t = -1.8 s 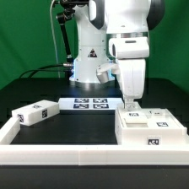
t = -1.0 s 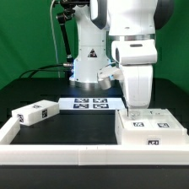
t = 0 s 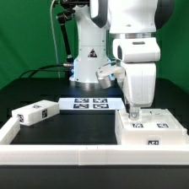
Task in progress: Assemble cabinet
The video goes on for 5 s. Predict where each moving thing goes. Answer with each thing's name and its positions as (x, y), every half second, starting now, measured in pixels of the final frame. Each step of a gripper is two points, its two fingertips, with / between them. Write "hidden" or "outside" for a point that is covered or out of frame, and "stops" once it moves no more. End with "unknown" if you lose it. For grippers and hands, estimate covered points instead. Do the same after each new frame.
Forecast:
gripper: (132, 118)/(130, 114) (118, 105)/(120, 100) (129, 98)/(139, 96) (126, 100)/(136, 98) (117, 100)/(135, 98) (115, 101)/(144, 97) (115, 104)/(149, 100) (122, 108)/(155, 105) (123, 114)/(155, 111) (123, 120)/(155, 116) (124, 126)/(156, 123)

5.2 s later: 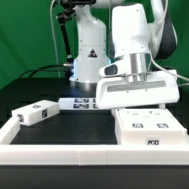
white cabinet body: (149, 128) (147, 127) (143, 127) (142, 125) (142, 116) (144, 114) (145, 112) (146, 111) (147, 110) (149, 111) (150, 114)
white cabinet door: (136, 120) (134, 120) (130, 119) (129, 117) (129, 110) (130, 109) (131, 109) (131, 108) (132, 108) (135, 112) (138, 119)
white cabinet door: (160, 120) (158, 120) (154, 119) (153, 117) (155, 110) (157, 109) (158, 109) (159, 108) (161, 107) (164, 112) (168, 119)
gripper: (123, 127)/(156, 124) (129, 128)/(151, 126) (133, 128)/(135, 127) (135, 123)/(135, 123) (135, 102)/(135, 102) (139, 90)/(139, 90) (140, 84)/(140, 84) (142, 80)/(142, 80) (145, 76)/(145, 76) (147, 74)/(147, 74) (141, 75)/(141, 75)

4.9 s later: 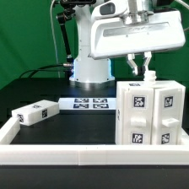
gripper: (141, 75)/(141, 75) (141, 75)/(142, 75) (129, 77)/(152, 74) (83, 80)/(118, 76) (74, 81)/(109, 78) (46, 82)/(80, 81) (47, 83)/(77, 82) (24, 89)/(46, 91) (22, 92)/(43, 95) (20, 100)/(40, 105) (22, 105)/(43, 111)

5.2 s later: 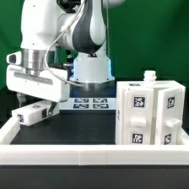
white cabinet top block: (36, 112) (36, 112) (39, 111) (50, 100) (85, 80) (110, 70) (115, 67) (126, 61) (130, 62) (135, 62) (141, 63)
gripper: (24, 109)/(45, 115) (26, 110)/(45, 116) (28, 111)/(43, 115) (37, 102)/(54, 105) (75, 78)/(94, 77) (99, 71)/(118, 70) (105, 67)/(126, 66) (112, 63)/(137, 61) (110, 65)/(138, 63) (119, 63)/(148, 61) (125, 63)/(154, 62)

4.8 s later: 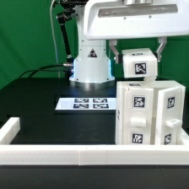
white cabinet door: (138, 119) (138, 119) (138, 119) (137, 118) (137, 118) (137, 118) (138, 119) (138, 119) (137, 119) (136, 119) (131, 118)
white cabinet door: (169, 119) (169, 119) (169, 119) (168, 118) (167, 118) (168, 118) (168, 118) (168, 118) (169, 119) (168, 119) (164, 120)
white cabinet top block: (139, 63) (144, 64) (151, 65) (151, 68) (151, 73) stops
gripper: (120, 62)/(149, 61) (127, 63)/(157, 62) (134, 64)/(164, 63) (134, 67)/(163, 66) (134, 72)/(163, 71) (134, 72)/(163, 71) (134, 72)/(163, 71) (134, 73)/(164, 71) (137, 73)/(163, 71) (141, 73)/(160, 72) (144, 73)/(154, 72)

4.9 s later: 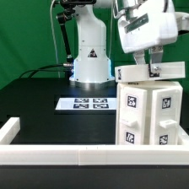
gripper: (143, 73)/(155, 72) (149, 72)/(150, 73) (151, 71)/(149, 72) (153, 54)/(153, 50) (147, 54)/(169, 47) (141, 55)/(179, 46) (135, 55)/(179, 48) (135, 54)/(173, 51) (140, 57)/(164, 56) (143, 62)/(154, 62) (140, 71)/(151, 69)

